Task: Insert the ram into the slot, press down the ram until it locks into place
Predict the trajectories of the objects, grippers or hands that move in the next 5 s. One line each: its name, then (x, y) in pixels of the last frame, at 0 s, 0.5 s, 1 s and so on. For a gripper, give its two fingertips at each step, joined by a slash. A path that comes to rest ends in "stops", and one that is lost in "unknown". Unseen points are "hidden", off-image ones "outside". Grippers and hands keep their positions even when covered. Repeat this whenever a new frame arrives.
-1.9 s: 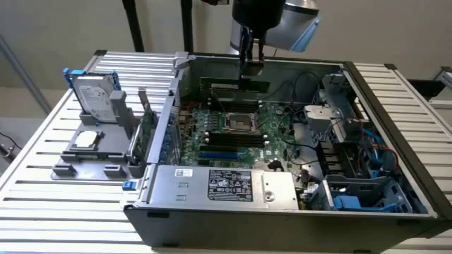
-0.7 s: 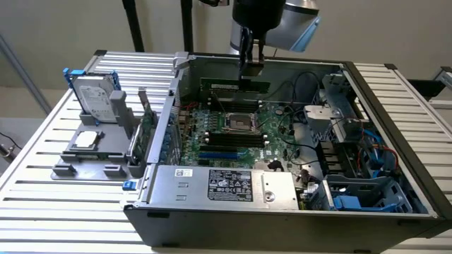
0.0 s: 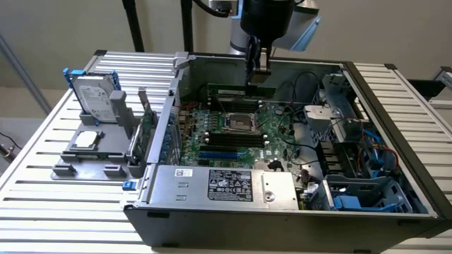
green RAM stick: (241, 91) (242, 95) (243, 98) (242, 103) (242, 107) (242, 111) (241, 115) (240, 118) (239, 120) (239, 124) (238, 128)
black robot gripper: (251, 90)/(251, 87) (252, 94)/(252, 91) (252, 98)/(252, 95) (251, 102)/(251, 99) (251, 107)/(251, 104) (250, 111)/(250, 108) (249, 114)/(249, 111) (248, 118)/(248, 115) (247, 120)/(247, 118) (246, 123)/(246, 121) (246, 127)/(246, 124)

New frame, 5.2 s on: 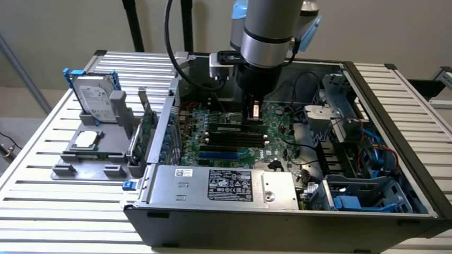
green RAM stick: (238, 129) (238, 132) (237, 135) (237, 136) stops
black robot gripper: (246, 128)/(246, 126) (245, 131)/(245, 128) (245, 134)/(245, 131) (245, 136)/(245, 133) stops

